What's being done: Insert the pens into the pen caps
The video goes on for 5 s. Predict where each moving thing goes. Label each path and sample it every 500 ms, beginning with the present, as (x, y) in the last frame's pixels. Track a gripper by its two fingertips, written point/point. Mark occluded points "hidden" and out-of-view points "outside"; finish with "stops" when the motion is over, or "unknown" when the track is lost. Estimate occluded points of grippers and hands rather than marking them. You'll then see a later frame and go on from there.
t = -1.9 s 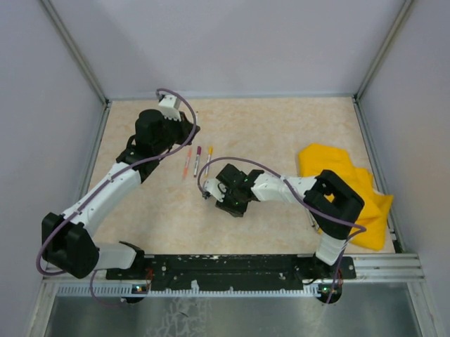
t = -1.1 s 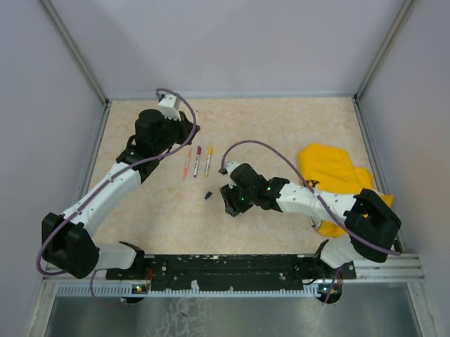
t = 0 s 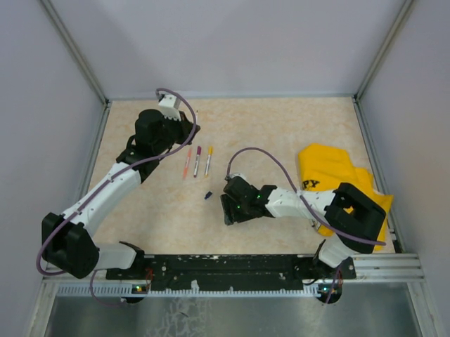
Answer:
white pen with yellow end: (197, 124) (197, 124) (197, 124) (197, 124) (197, 124) (197, 124) (197, 124) (198, 124) (205, 127) (229, 147) (241, 157)
robot's left gripper: (198, 126)/(199, 127) (198, 126)/(199, 127) (198, 126)/(199, 127) (198, 126)/(199, 127) (198, 126)/(199, 127) (198, 126)/(199, 127) (198, 126)/(199, 127) (198, 126)/(198, 126) (208, 129)/(208, 129) (230, 147)/(230, 147) (243, 161)/(244, 162)
robot's right gripper: (226, 222)/(239, 218) (225, 218)/(238, 214) (223, 211)/(233, 207) (229, 210)/(235, 207) (229, 210)/(235, 207) (230, 209)/(235, 207) (230, 208)/(234, 206) (231, 207)/(233, 206) (242, 188)/(244, 187) (259, 163)/(261, 163) (269, 142)/(271, 142)

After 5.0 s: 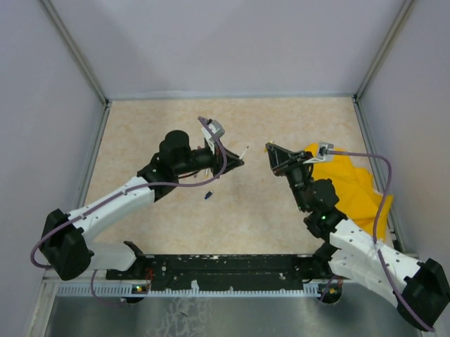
yellow pen cap: (269, 146) (261, 138) (257, 140) (254, 141) (253, 144) (252, 145) (252, 146) stops
robot's right gripper: (269, 143)/(271, 143) (262, 135)/(264, 135) (258, 136)/(259, 136) (255, 138)/(256, 137) (254, 140)/(255, 140) (253, 141)/(254, 141) (253, 143)/(255, 142) stops

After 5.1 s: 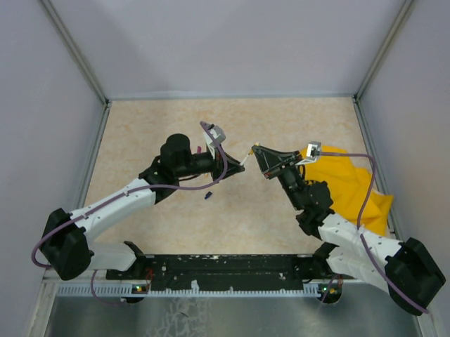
yellow pen cap: (254, 148) (251, 147) (250, 147) (249, 152) (249, 151) (250, 150) (250, 150) (250, 150) (249, 150) (247, 154) (245, 158)
robot's right gripper: (254, 145)/(256, 145) (252, 143)/(253, 143) (251, 144)/(252, 144) (250, 150)/(251, 149) (244, 158)/(247, 157) (253, 158)/(263, 156) (252, 134)/(261, 135) (247, 141)/(251, 141) (248, 142)/(249, 142) (244, 147)/(245, 147) (241, 151)/(243, 151)

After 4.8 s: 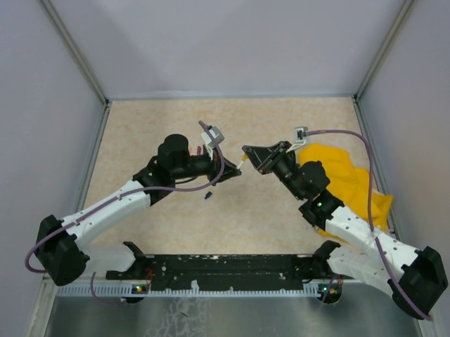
white pen with yellow end: (239, 166) (239, 173) (242, 165) (241, 148) (237, 148) (231, 152) hidden hidden (219, 164) stops
yellow pen cap: (246, 155) (244, 162) (248, 154) (245, 138) (241, 137) (234, 141) hidden hidden hidden hidden hidden
robot's left gripper: (240, 169)/(241, 169) (240, 175)/(240, 176) (245, 167)/(245, 167) (244, 152)/(244, 153) (238, 152)/(239, 152) (230, 158)/(231, 158) (222, 163)/(223, 163) (219, 167)/(220, 167) (218, 169)/(219, 169) (216, 169)/(221, 169) (218, 151)/(223, 152)
robot's right gripper: (242, 149)/(244, 149) (239, 157)/(240, 157) (245, 146)/(246, 145) (245, 145)/(250, 143) (259, 171)/(265, 170) (265, 184)/(271, 185) (266, 187)/(272, 188) (265, 189)/(272, 190) (265, 189)/(272, 190) (267, 193)/(274, 194) (270, 191)/(279, 192)

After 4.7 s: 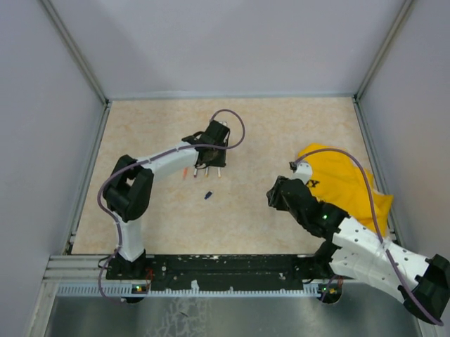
white pen with dark tip: hidden hidden (310, 215) (309, 215) (307, 215) (303, 216) (297, 213) (285, 207) (254, 195) stops
robot's left gripper: (217, 163)/(222, 164) (216, 150)/(222, 152) (218, 149)/(224, 151) (218, 150)/(224, 151) (219, 150)/(225, 152) (219, 150)/(225, 152) (219, 150)/(225, 152) (217, 149)/(223, 151) (205, 140)/(213, 142) stops
robot's right gripper: (268, 192)/(276, 193) (279, 196)/(290, 197) (293, 204)/(305, 209) (301, 204)/(314, 210) (301, 208)/(312, 213) (299, 214)/(308, 218) (300, 216)/(301, 216) (286, 206)/(287, 207) (254, 195)/(255, 195) stops

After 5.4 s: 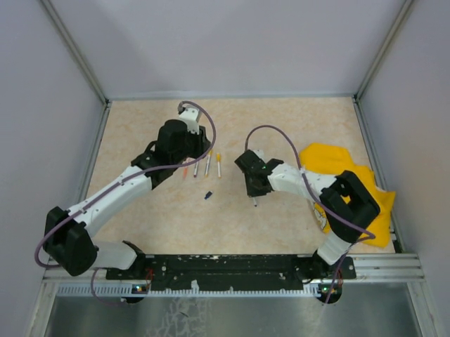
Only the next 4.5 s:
white pen with dark tip: (252, 194) (257, 173) (260, 157) (254, 149) (246, 144) (243, 145) (240, 146) (236, 142) (225, 136) (205, 127)
robot's left gripper: (201, 141)/(209, 143) (206, 133)/(214, 136) (220, 133)/(227, 138) (237, 146)/(241, 152) (240, 148)/(244, 155) (241, 151)/(243, 154) (241, 152)/(241, 152) (239, 149)/(239, 149) (225, 140)/(225, 140) (208, 133)/(208, 133)
robot's right gripper: (253, 194)/(255, 194) (256, 173)/(257, 173) (260, 155)/(261, 155) (258, 142)/(259, 142) (246, 143)/(247, 143) (239, 145)/(240, 145) (238, 146)/(240, 146) (244, 146)/(250, 145) (259, 157)/(267, 157) (241, 182)/(252, 181)

